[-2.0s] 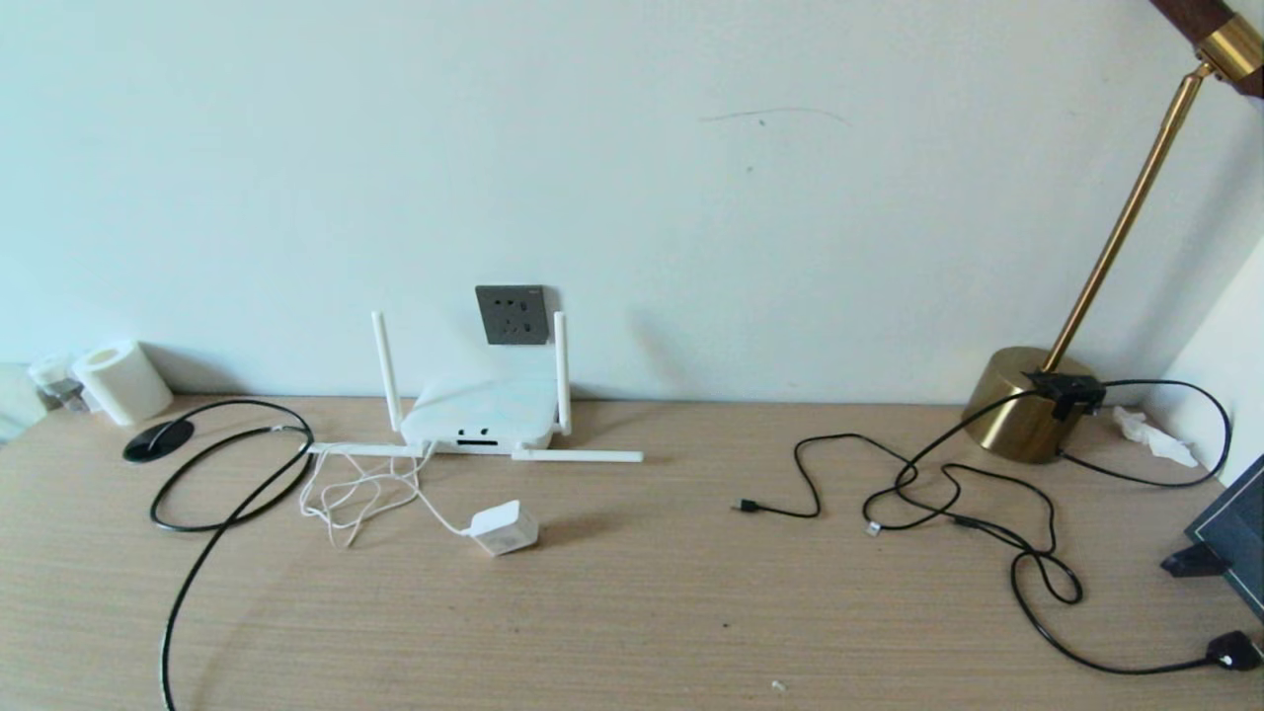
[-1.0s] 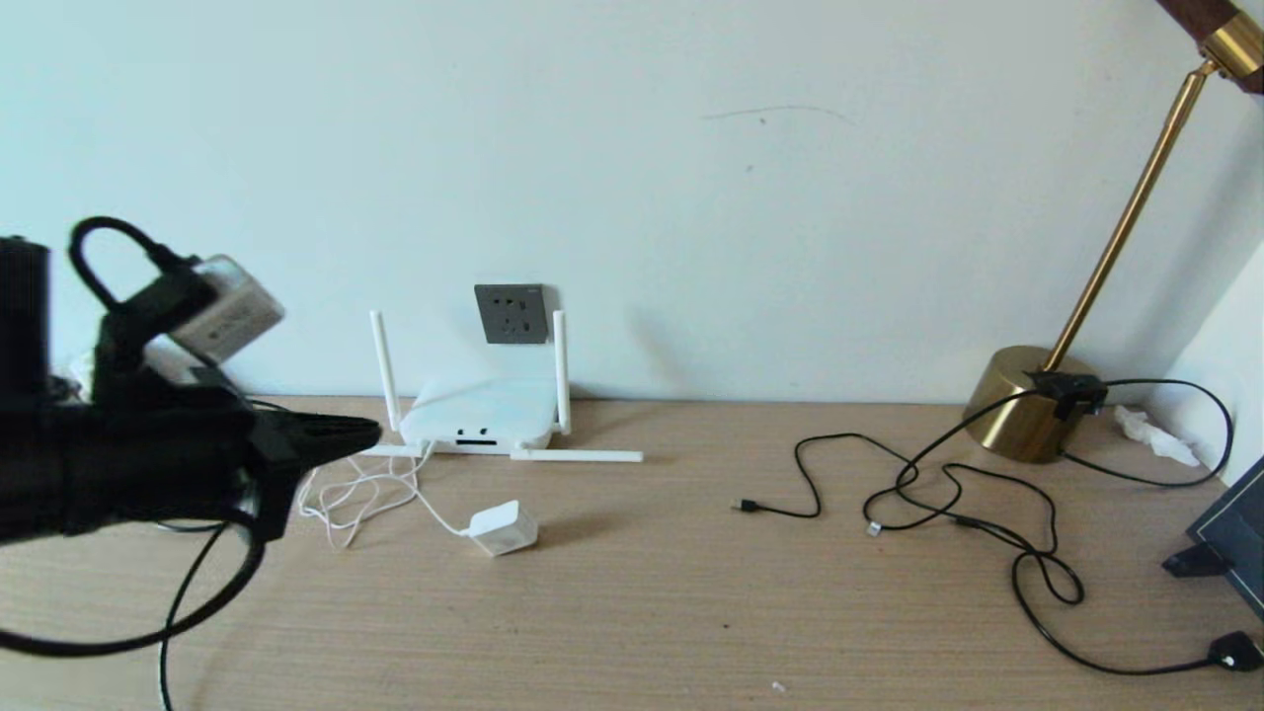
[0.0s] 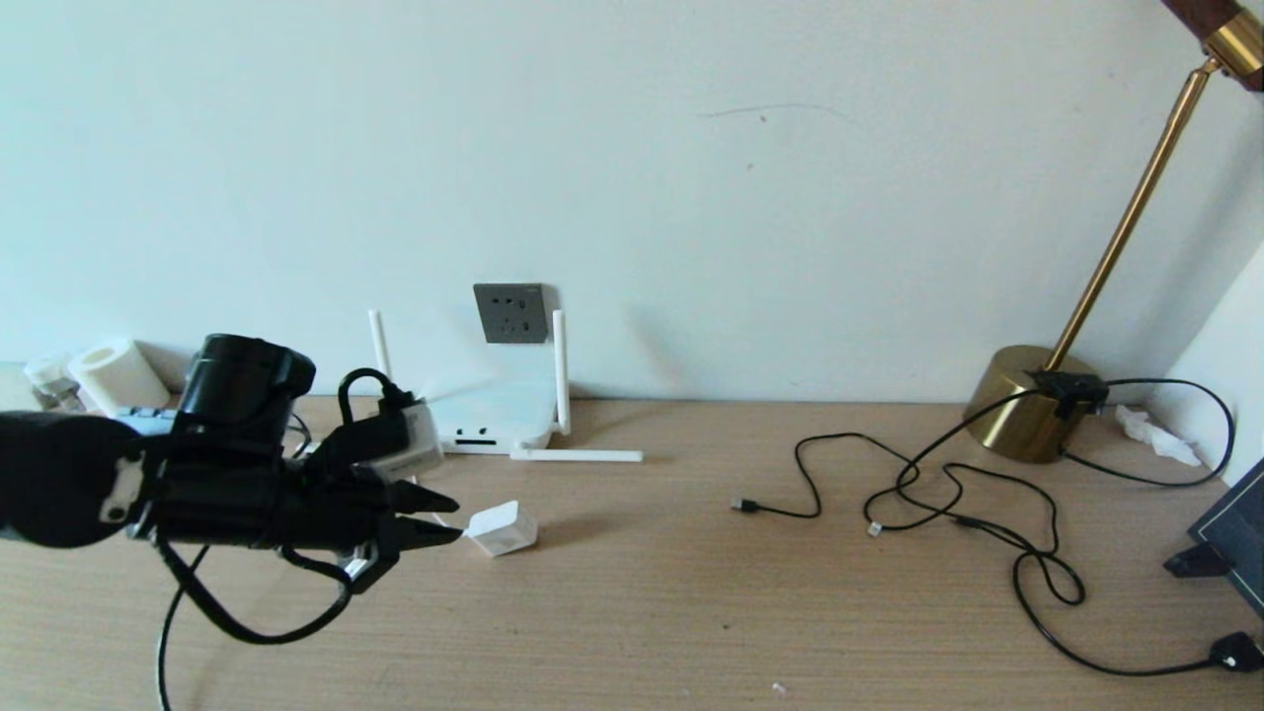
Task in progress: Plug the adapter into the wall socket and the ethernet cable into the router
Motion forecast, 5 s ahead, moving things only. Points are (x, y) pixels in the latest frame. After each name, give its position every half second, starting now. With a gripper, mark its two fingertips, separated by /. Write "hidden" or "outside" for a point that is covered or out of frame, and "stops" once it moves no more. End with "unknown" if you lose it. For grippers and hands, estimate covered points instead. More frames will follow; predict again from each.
white power adapter: (504, 527) (504, 527) (504, 527) (504, 527) (504, 527) (504, 527) (504, 527) (504, 522) (508, 498) (380, 388) (252, 279)
robot's left gripper: (443, 507)/(448, 528) (470, 476)/(471, 544) (484, 471)/(475, 554) (497, 472)/(488, 556) (516, 481)/(506, 566) (508, 483)/(498, 567) (518, 487)/(509, 566) (518, 517)/(515, 539) (516, 485)/(515, 508) (408, 276)/(421, 290) (242, 236)/(261, 229)

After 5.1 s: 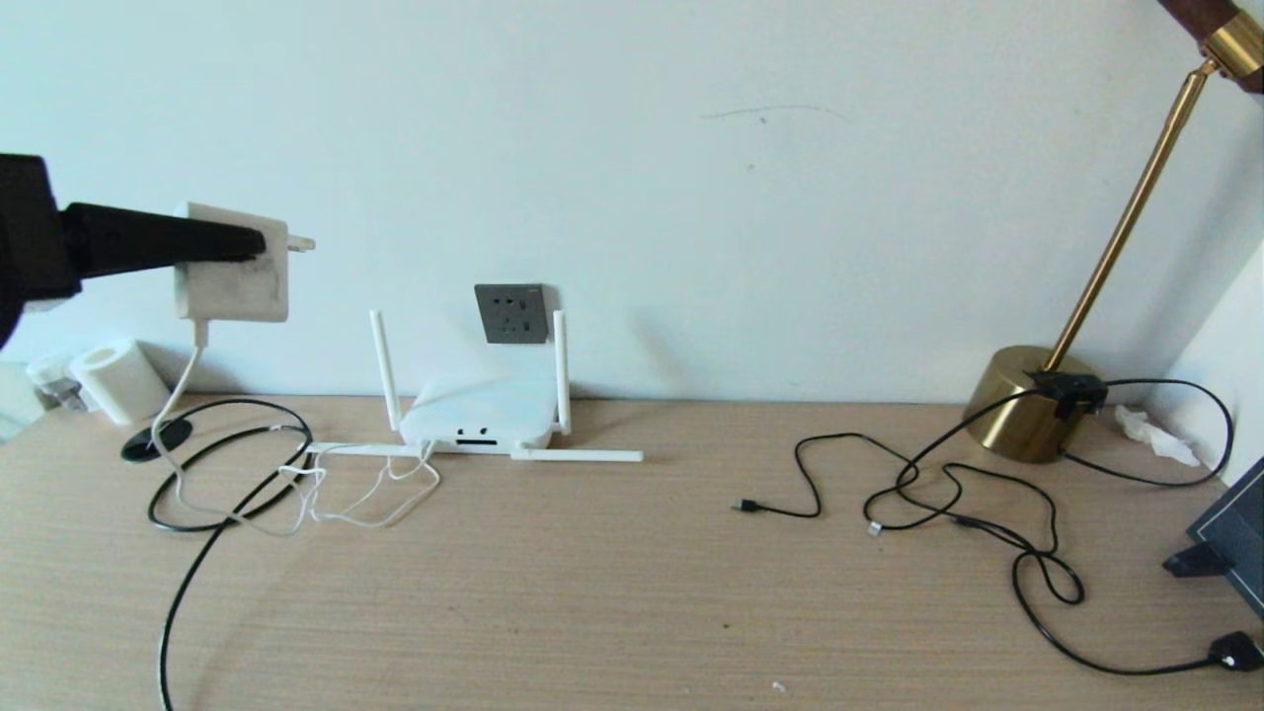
white power adapter: (235, 265) (291, 328) (326, 381) (352, 383) (392, 379) (425, 362) (450, 350) (467, 343) (480, 338) (485, 335) (489, 333)
robot's left gripper: (241, 244)/(262, 238) (283, 312)/(309, 309) (313, 359)/(338, 357) (323, 360)/(350, 353) (360, 359)/(388, 353) (414, 347)/(441, 346) (437, 330)/(463, 330) (458, 327)/(482, 327) (472, 330)/(494, 330) (480, 326)/(503, 326) (485, 320)/(506, 320)

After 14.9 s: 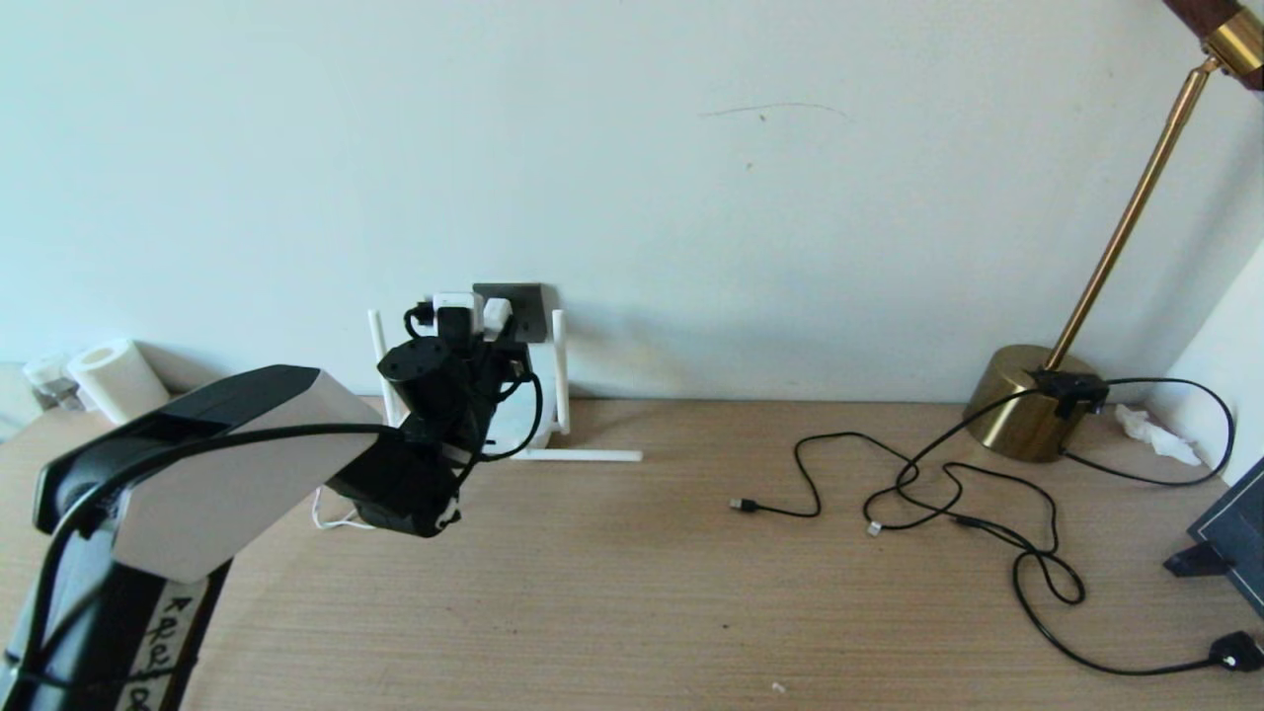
robot's left gripper: (483, 316)/(504, 317) (484, 317)/(504, 318) (483, 316)/(504, 316) (487, 312)/(508, 313) (489, 314)/(510, 314) (492, 319)/(512, 319) (492, 323)/(513, 323) (483, 325)/(523, 326) (469, 322)/(532, 323) (452, 331)/(531, 335) (372, 323)/(477, 348)

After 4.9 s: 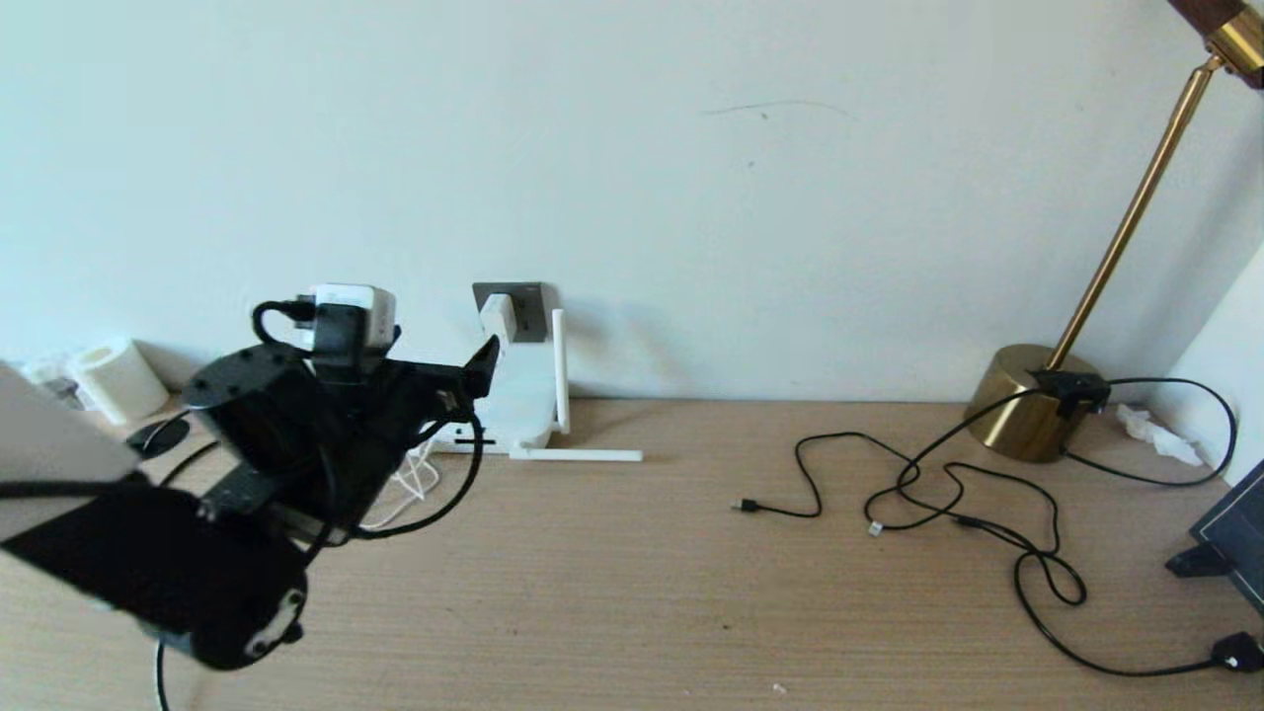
robot's left gripper: (394, 327)/(492, 340) (346, 409)/(443, 497) outside outside (395, 676)/outside (395, 676)/outside (384, 681)/outside (389, 677)/outside (384, 693)/outside outside (389, 697)/(389, 703)

